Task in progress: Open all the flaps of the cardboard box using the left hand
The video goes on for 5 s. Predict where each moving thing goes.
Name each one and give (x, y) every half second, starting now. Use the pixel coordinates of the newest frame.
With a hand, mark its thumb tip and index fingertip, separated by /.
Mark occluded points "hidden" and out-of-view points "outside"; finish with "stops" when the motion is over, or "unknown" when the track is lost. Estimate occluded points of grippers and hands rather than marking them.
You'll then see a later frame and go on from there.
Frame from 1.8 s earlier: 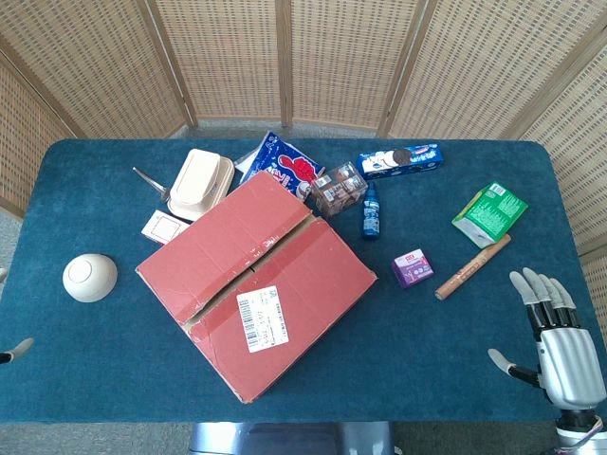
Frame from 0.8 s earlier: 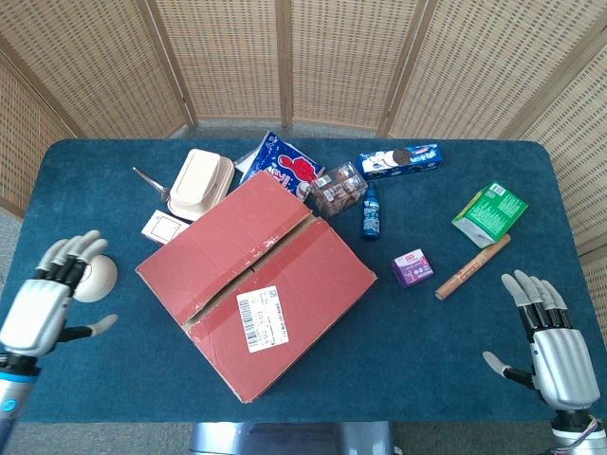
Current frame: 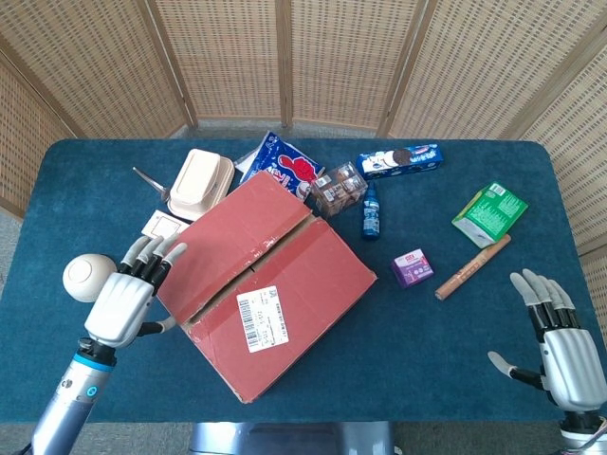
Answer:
left hand: (179, 318)/(185, 246) (159, 295)/(156, 218) (113, 248)/(94, 175) (117, 238)/(100, 165) (172, 253)/(164, 179) (230, 269)/(232, 196) (261, 278)/(268, 200) (284, 293)/(295, 207) (310, 314)/(321, 223) (318, 332)/(331, 237) (318, 355)/(341, 263)
right hand: (490, 354)/(512, 275) (490, 355)/(511, 276) (487, 356)/(508, 278) (486, 357)/(506, 278) (486, 357)/(505, 278) (485, 356)/(504, 278) (484, 357)/(502, 278) (482, 357)/(500, 279) (481, 357)/(499, 279) stops

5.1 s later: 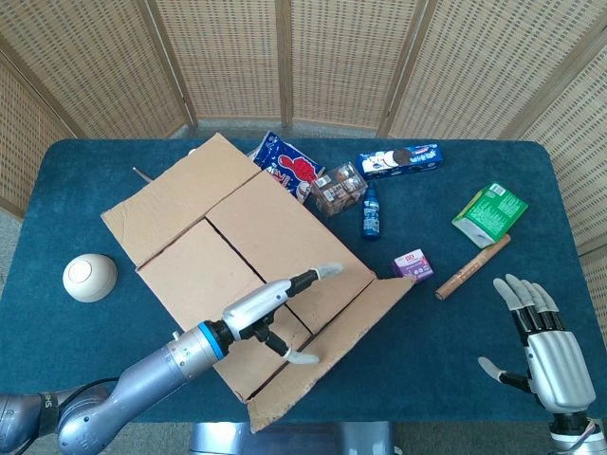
left hand: (318, 359)/(342, 268) (306, 352)/(330, 266) (277, 331)/(299, 251) (238, 302)/(256, 227) (234, 279)/(250, 207) (247, 265)/(263, 195) (260, 253)/(276, 182) (278, 213)/(296, 134) (312, 179)/(334, 102) (335, 186)/(359, 116) (281, 211)/(306, 158)
right hand: (480, 359)/(495, 281) (481, 358)/(497, 279) (481, 357)/(499, 278) (480, 357)/(497, 279) (479, 358)/(495, 279) (482, 357)/(499, 278) (486, 356)/(504, 276) (490, 355)/(509, 274) (491, 348)/(510, 270) (496, 347)/(518, 268) (496, 347)/(519, 268)

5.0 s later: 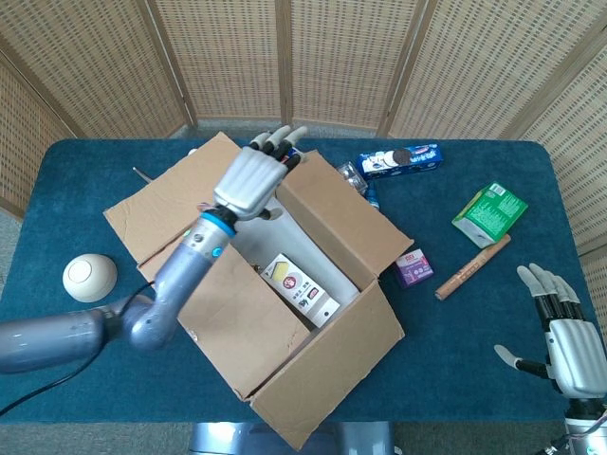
left hand: (281, 211)/(306, 158) (247, 260)/(254, 227) (265, 258)/(257, 230) (285, 259)/(265, 239) (283, 271)/(259, 252) (270, 276)/(244, 260) (264, 278)/(238, 260) (256, 282)/(230, 261) (241, 292)/(215, 269) (224, 298)/(199, 278) (203, 309)/(179, 286)
right hand: (496, 347)/(519, 268) (495, 347)/(517, 268) (494, 346)/(516, 268) (495, 347)/(517, 268) (496, 347)/(518, 268) (492, 348)/(513, 270) (491, 348)/(510, 270) (487, 349)/(503, 272) (482, 352)/(496, 275) stops

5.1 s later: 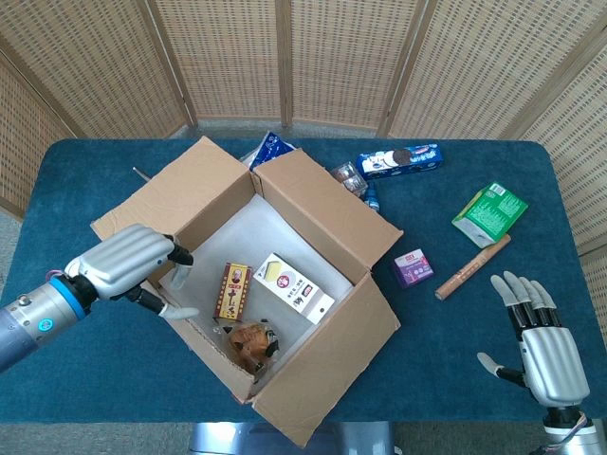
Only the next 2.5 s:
left hand: (198, 312)/(175, 287) (174, 331)/(150, 305) (145, 339)/(122, 316) (119, 329)/(107, 281) (62, 299)/(61, 218) (9, 289)/(0, 216)

